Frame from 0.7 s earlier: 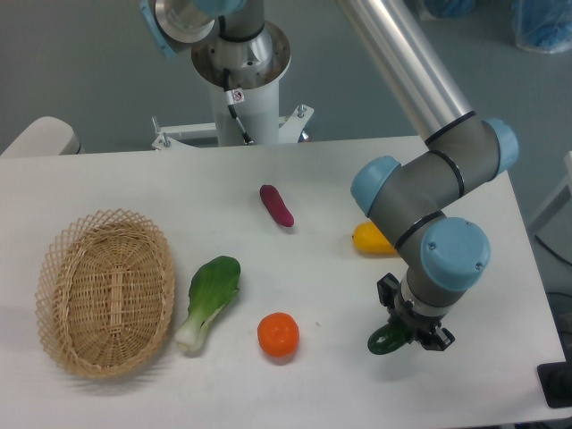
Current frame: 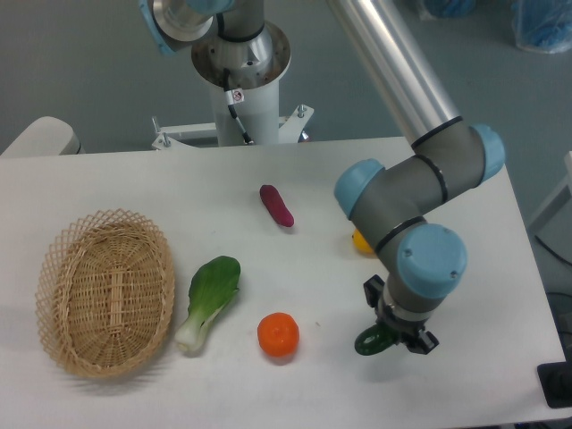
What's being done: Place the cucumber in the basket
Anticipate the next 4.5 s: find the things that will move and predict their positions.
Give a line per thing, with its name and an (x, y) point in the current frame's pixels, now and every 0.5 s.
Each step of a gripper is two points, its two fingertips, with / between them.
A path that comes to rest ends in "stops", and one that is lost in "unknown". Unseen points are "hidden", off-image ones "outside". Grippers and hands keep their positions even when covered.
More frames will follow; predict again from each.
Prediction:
dark green cucumber: (394, 324) (337, 305) (273, 286) (183, 269) (150, 274) (133, 285) (116, 296) stops
gripper: (400, 335)/(393, 327) (354, 324)/(346, 315) (275, 296)/(268, 287) (169, 278)/(164, 270) (127, 280)/(121, 273) (109, 296)/(101, 289) (124, 306)/(85, 274) (184, 308)/(144, 279) (277, 315)/(237, 283) (352, 332)/(313, 296)

